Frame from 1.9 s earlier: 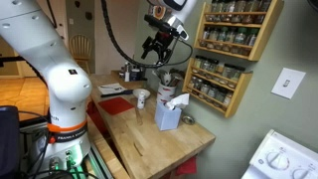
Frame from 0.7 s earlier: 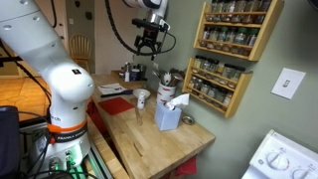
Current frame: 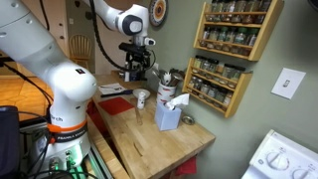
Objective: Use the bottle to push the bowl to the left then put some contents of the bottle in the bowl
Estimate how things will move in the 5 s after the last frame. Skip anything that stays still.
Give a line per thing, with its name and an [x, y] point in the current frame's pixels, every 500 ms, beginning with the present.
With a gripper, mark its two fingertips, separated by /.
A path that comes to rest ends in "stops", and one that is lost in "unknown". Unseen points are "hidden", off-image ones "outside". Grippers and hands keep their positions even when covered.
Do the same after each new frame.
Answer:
gripper: [144, 73]/[132, 70] [145, 78]/[133, 75] [144, 86]/[132, 82] [139, 92]/[128, 88] [139, 92]/[128, 88] [141, 96]/[131, 92] [143, 102]/[134, 98] [144, 102]/[135, 97] [144, 104]/[136, 99] [144, 103]/[139, 100] [145, 102]/[140, 99]

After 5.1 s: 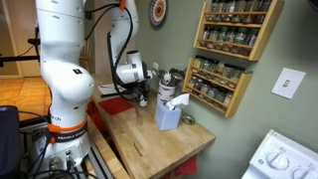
small white bottle: [144, 98] [147, 93] [147, 96] [146, 96] [144, 94] [143, 93] [142, 92] [141, 91] stops
gripper: [146, 100]/[140, 98] [150, 94]/[144, 93] [150, 96]/[143, 96] [149, 97]/[142, 97] [147, 95]/[141, 95] [146, 94]/[140, 94] [146, 94]/[140, 94] [144, 93]/[138, 93] [143, 92]/[137, 92] [144, 91]/[136, 91] [147, 91]/[136, 91]

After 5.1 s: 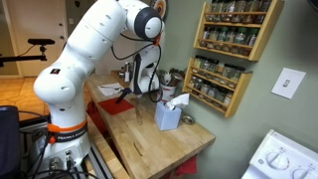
small white bottle: [140, 91] hidden hidden hidden hidden hidden [137, 91] [137, 90] [138, 86] [142, 80] [140, 75]
gripper: [148, 90]/[137, 90] [149, 88]/[139, 88] [144, 91]/[134, 91] [145, 90]/[134, 90] [144, 91]/[134, 92] [144, 92]/[135, 93] [143, 93]/[137, 93] [138, 92]/[132, 93] [142, 90]/[135, 91] [146, 82]/[139, 82] [145, 78]/[138, 78]

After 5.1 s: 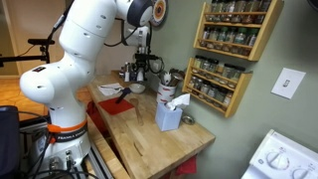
gripper: [144, 78]/[138, 78] [142, 76]/[135, 76] [145, 76]/[138, 76] [145, 77]/[139, 77] [145, 77]/[139, 78] [146, 77]/[140, 78] [145, 76]/[139, 77] [145, 74]/[139, 75] [145, 73]/[140, 74] [147, 73]/[141, 73] [148, 72]/[143, 73]

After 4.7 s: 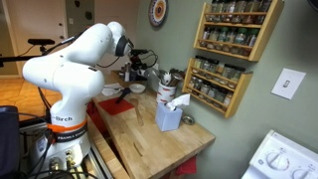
small white bottle: [142, 73] [142, 72] [143, 72] [144, 72] [144, 72] [144, 73] [144, 72] [143, 71] [141, 69] [140, 66] [138, 63]
gripper: [147, 72]/[142, 73] [148, 72]/[142, 72] [147, 71]/[142, 71] [148, 71]/[143, 72] [148, 73]/[143, 73] [148, 75]/[143, 75] [148, 74]/[143, 74] [146, 73]/[142, 73] [145, 71]/[140, 71] [144, 68]/[139, 68] [141, 66]/[137, 66]

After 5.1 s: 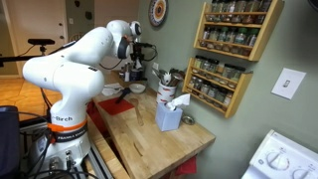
small white bottle: [138, 63] [137, 62] [136, 59] [132, 55] [128, 53] hidden hidden hidden hidden hidden hidden
gripper: [141, 65]/[137, 65] [140, 64]/[135, 64] [140, 60]/[136, 60] [134, 56]/[131, 57] [128, 53]/[124, 53] [120, 54]/[117, 55] [115, 60]/[112, 61] [115, 60]/[112, 61] [112, 65]/[109, 66] [110, 69]/[107, 70] [108, 70]/[106, 71]

